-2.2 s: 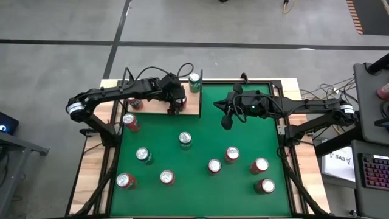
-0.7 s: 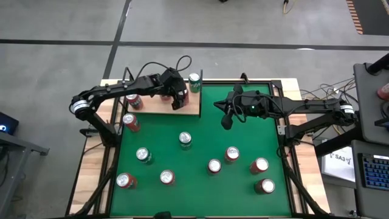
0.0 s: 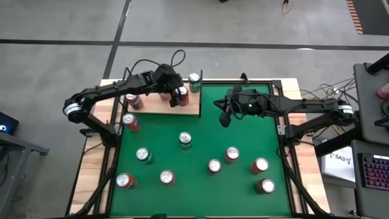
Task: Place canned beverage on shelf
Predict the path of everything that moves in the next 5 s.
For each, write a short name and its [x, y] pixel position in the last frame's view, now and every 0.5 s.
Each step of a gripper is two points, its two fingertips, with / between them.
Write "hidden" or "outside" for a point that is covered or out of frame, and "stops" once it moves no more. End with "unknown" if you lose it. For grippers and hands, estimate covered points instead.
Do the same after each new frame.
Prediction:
robot's left gripper: [181, 81]/[184, 94] [176, 74]/[180, 87] [166, 70]/[172, 84] [163, 71]/[169, 84] [163, 70]/[170, 84] [163, 70]/[170, 84] [163, 70]/[170, 84] [164, 73]/[170, 86] [167, 77]/[172, 92] [168, 79]/[173, 93] [177, 89]/[180, 100]
robot's right gripper: [213, 103]/[213, 103] [221, 119]/[221, 118] [220, 128]/[220, 128] [219, 123]/[219, 123] [215, 125]/[215, 125] [207, 126]/[207, 126] [216, 132]/[216, 132] [231, 132]/[231, 132] [219, 106]/[219, 106] [212, 100]/[214, 96] [211, 102]/[213, 96]

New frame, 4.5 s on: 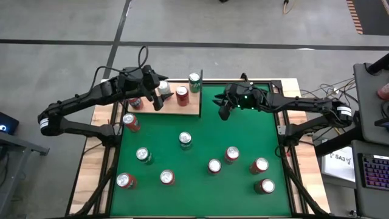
robot's left gripper: [168, 79]/[173, 93] [177, 89]/[180, 100] [182, 99]/[182, 100] [181, 95]/[181, 95] [182, 92]/[182, 92] [181, 90]/[181, 90] [181, 86]/[181, 86] [180, 88]/[180, 88] [182, 90]/[182, 90] [182, 89]/[182, 89] [182, 84]/[182, 84]
robot's right gripper: [212, 100]/[214, 96] [211, 102]/[213, 96] [212, 100]/[212, 99] [212, 100]/[212, 100] [213, 100]/[213, 100] [218, 104]/[218, 104] [218, 104]/[218, 104] [218, 104]/[218, 104] stops

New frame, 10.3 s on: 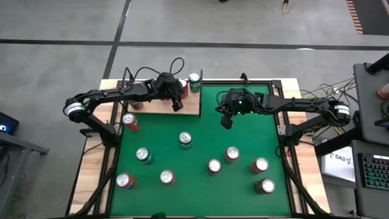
robot's left gripper: [183, 92]/[183, 92] [183, 89]/[183, 89] [181, 90]/[181, 90] [182, 89]/[182, 89] [182, 87]/[182, 87] [180, 89]/[180, 89] [180, 87]/[180, 87] stops

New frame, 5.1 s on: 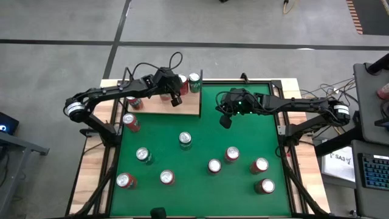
robot's left gripper: [182, 86]/[182, 86] [181, 84]/[181, 84] [181, 85]/[181, 85] [182, 85]/[182, 85] [185, 92]/[185, 92] [181, 109]/[181, 109] [177, 93]/[177, 93] [181, 87]/[181, 87] stops
robot's right gripper: [215, 109]/[215, 109] [215, 109]/[215, 109] [215, 109]/[215, 109] [215, 109]/[215, 109] [214, 112]/[214, 112] [209, 115]/[209, 115] stops

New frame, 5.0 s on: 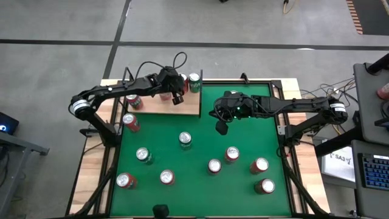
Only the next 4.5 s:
robot's left gripper: [183, 85]/[183, 85] [184, 92]/[184, 92] [183, 115]/[183, 115] [175, 139]/[175, 139] [171, 151]/[171, 151] [168, 158]/[168, 158] [165, 149]/[165, 149] stops
robot's right gripper: [209, 114]/[209, 114] [208, 115]/[209, 115] [203, 119]/[203, 119] [195, 130]/[195, 130] [196, 154]/[196, 153] [214, 159]/[214, 159] [236, 161]/[236, 161] [232, 159]/[235, 156] [228, 159]/[239, 149] [230, 159]/[241, 149]

